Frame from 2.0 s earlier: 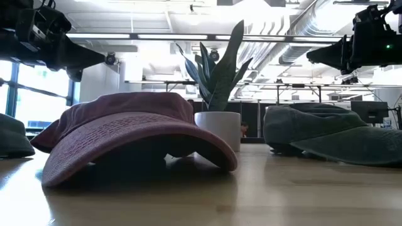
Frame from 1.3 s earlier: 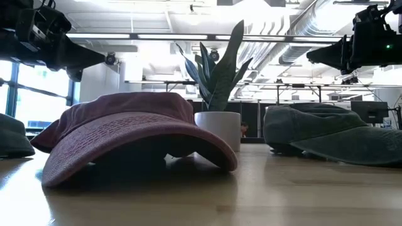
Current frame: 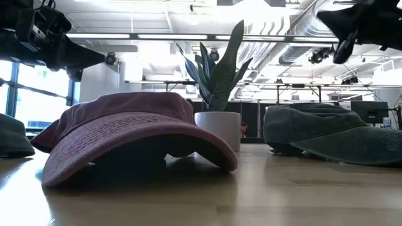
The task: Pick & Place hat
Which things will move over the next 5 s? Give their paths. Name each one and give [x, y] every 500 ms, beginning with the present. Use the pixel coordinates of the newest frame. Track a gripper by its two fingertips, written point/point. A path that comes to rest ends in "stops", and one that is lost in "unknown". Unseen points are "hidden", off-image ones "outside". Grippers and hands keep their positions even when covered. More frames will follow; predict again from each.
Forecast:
dark green baseball cap: [333, 134] [333, 134] [333, 134] [335, 132] [338, 130] [328, 109] [322, 99] [332, 131] [336, 144] [336, 140] [330, 110]
robot's right gripper: [318, 11]/[317, 12] [298, 24]/[293, 32] [299, 70]/[294, 74] [293, 110]/[283, 110] [301, 96]/[300, 97] [296, 38]/[296, 38] [324, 78]/[322, 81] [307, 37]/[294, 63] [315, 124]/[299, 126] [294, 180]/[290, 168] [290, 107]/[289, 107]

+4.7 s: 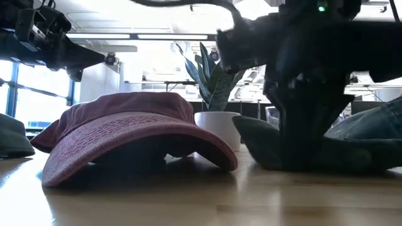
dark green baseball cap: [336, 138] [327, 91] [320, 136] [319, 139] [322, 133] [336, 102] [297, 34] [274, 5] [288, 32] [311, 73] [317, 92]
robot's right gripper: [292, 164]/[291, 162] [289, 58]/[287, 61] [277, 42]/[267, 76] [373, 70]/[325, 93] [373, 167]/[335, 156] [397, 25]/[393, 30] outside outside [293, 5]/[293, 5] [303, 47]/[303, 47] [317, 65]/[317, 64]

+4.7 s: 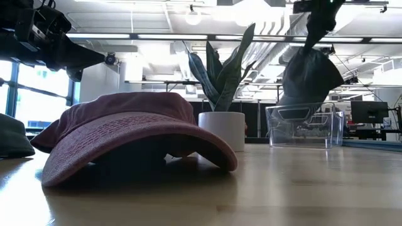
dark green baseball cap: [310, 85] [322, 96] [317, 102] [318, 107] stops
robot's left gripper: [104, 60]/[104, 60] [104, 60]/[104, 60] [104, 60]/[104, 60] [104, 60]/[104, 60] [104, 60]/[104, 60] [104, 60]/[104, 60] [104, 60]/[104, 60] [104, 60]/[104, 60] [104, 60]/[104, 60] [106, 32]/[106, 32] [116, 34]/[116, 34]
robot's right gripper: [306, 52]/[306, 52] [323, 63]/[323, 63] [308, 70]/[307, 70] [310, 81]/[308, 80] [312, 61]/[312, 48] [300, 78]/[304, 77] [294, 88]/[297, 89] [284, 27]/[288, 36] [260, 9]/[266, 18] [259, 1]/[266, 11] [269, 0]/[272, 12]

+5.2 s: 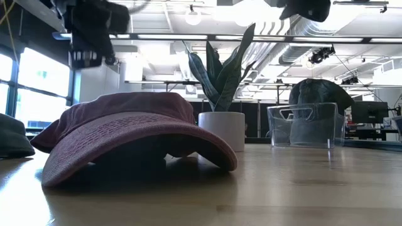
maroon baseball cap: [132, 136] [132, 136] [126, 137] [126, 139] [131, 138] [136, 138] [136, 136] [117, 133] [99, 129] [85, 122] [79, 110]
robot's left gripper: [108, 56]/[108, 53] [109, 116]/[129, 96] [105, 146]/[114, 136] [126, 89]/[126, 89] [70, 116]/[88, 101] [59, 144]/[72, 135] [109, 77]/[109, 77] outside [37, 103]/[26, 101] [43, 43]/outside [53, 134]/outside
robot's right gripper: [280, 11]/[281, 21] [294, 24]/[293, 31] [301, 19]/[299, 27] [305, 17]/[303, 24] [300, 18]/[298, 24] [298, 16]/[297, 23] [299, 15]/[298, 22] [297, 16]/[296, 22] stops

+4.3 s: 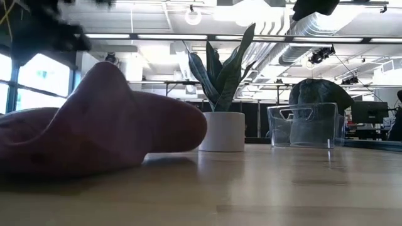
maroon baseball cap: [88, 127] [82, 115] [75, 102] [69, 89] [130, 79] [143, 103] [143, 126] [143, 130] [149, 131] [174, 91] [198, 52]
robot's left gripper: [16, 57]/outside [44, 98]/outside [43, 144]/[8, 151] [3, 24]/[1, 23] [126, 21]/[126, 21] [111, 65]/[110, 64] [104, 80]/[82, 51] [36, 65]/outside [98, 132]/[50, 139] [53, 153]/[48, 153] outside
robot's right gripper: [296, 14]/[295, 21] [296, 13]/[296, 21] [297, 13]/[296, 21] [297, 13]/[296, 21] [295, 14]/[295, 21] [292, 14]/[293, 21] [298, 12]/[297, 21] [295, 14]/[295, 21] [296, 13]/[296, 21] [297, 13]/[297, 21] outside/[294, 5]

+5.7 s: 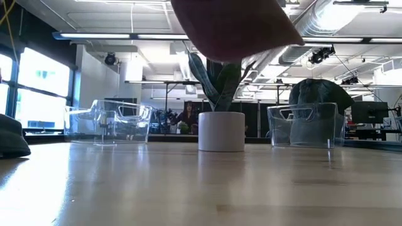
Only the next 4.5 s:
maroon baseball cap: [232, 0] [226, 22] [242, 35] [261, 21] [270, 9] [267, 3] hidden hidden hidden [122, 28]

